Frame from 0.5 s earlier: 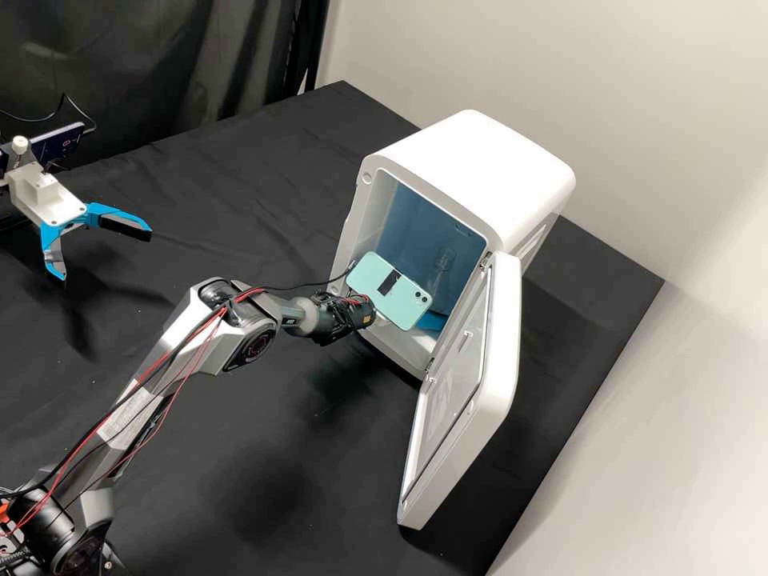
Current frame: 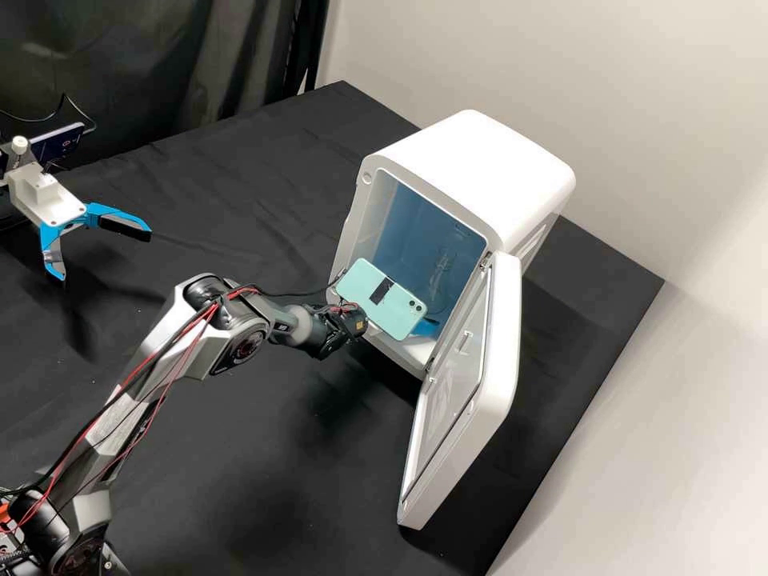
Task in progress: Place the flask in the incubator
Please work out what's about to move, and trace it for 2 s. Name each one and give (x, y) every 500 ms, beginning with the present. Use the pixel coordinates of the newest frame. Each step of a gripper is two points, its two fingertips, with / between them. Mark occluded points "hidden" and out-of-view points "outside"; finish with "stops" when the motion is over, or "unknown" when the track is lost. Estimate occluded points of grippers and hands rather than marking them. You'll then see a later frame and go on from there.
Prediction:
right gripper: (394, 265)/(455, 318) (394, 261)/(456, 316) (396, 258)/(458, 314) (387, 257)/(451, 316) (360, 263)/(429, 325)

